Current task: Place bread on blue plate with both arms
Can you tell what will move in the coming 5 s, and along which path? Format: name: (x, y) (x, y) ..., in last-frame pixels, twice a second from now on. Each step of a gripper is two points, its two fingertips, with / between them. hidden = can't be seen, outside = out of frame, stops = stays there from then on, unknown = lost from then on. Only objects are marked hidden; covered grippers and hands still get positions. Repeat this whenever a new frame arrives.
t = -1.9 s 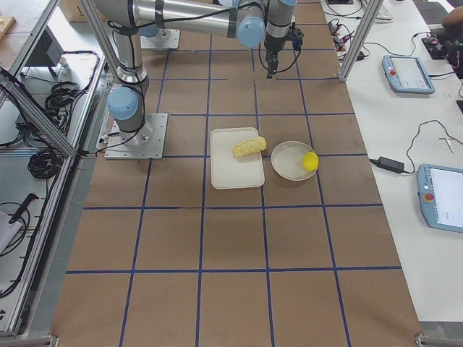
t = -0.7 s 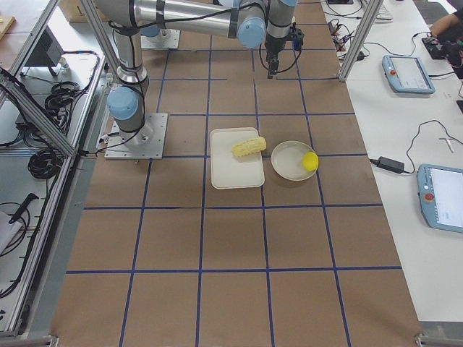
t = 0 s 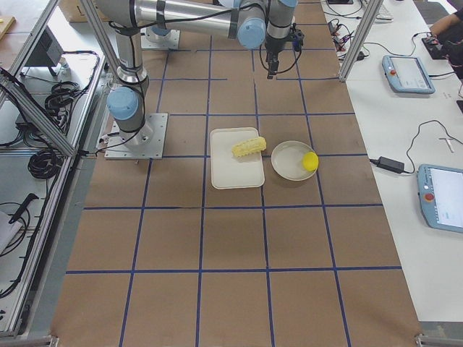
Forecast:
yellow ridged bread: (249, 147) (249, 147) (249, 147) (249, 147) (249, 147) (249, 147) (249, 147) (250, 143) (252, 133) (255, 123) (257, 97)
robot's right gripper: (268, 62)/(270, 78) (269, 63)/(270, 79) (269, 63)/(271, 79) (269, 64)/(271, 79) (270, 72)/(273, 88) (261, 117)/(266, 135) (256, 136)/(261, 153) (255, 139)/(259, 155) (256, 145)/(256, 150) (263, 133)/(263, 135) (269, 92)/(269, 93)

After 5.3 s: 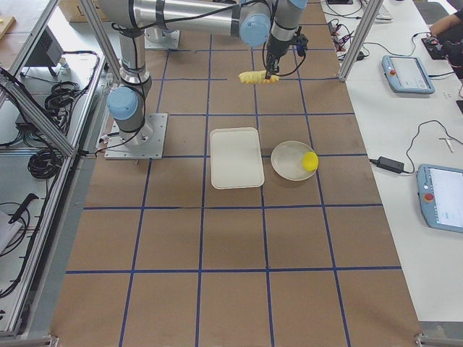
yellow ridged bread: (258, 77) (255, 78) (252, 79) (256, 76) (261, 72) (265, 71) (266, 77) (267, 81) stops
blue plate: hidden hidden (242, 50) (247, 58) (253, 69) (257, 77) stops
robot's left gripper: outside outside (240, 29)/(240, 29) (253, 52)/(253, 52) (257, 56)/(258, 57) (257, 26)/(260, 32) outside/(246, 5) outside outside outside outside
robot's right gripper: (267, 77)/(267, 78) (262, 75)/(262, 77) (260, 78)/(260, 80) (263, 74)/(264, 75) (270, 67)/(270, 68) (271, 68)/(272, 69) (271, 67)/(272, 72) (270, 62)/(273, 74) (278, 65)/(285, 77) (287, 68)/(296, 80) (279, 71)/(286, 86)

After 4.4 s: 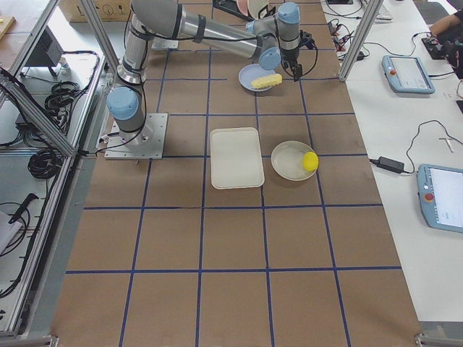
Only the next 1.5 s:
robot's right gripper: (287, 68)/(296, 80) (281, 70)/(289, 84) (272, 76)/(278, 92) (271, 75)/(276, 91)

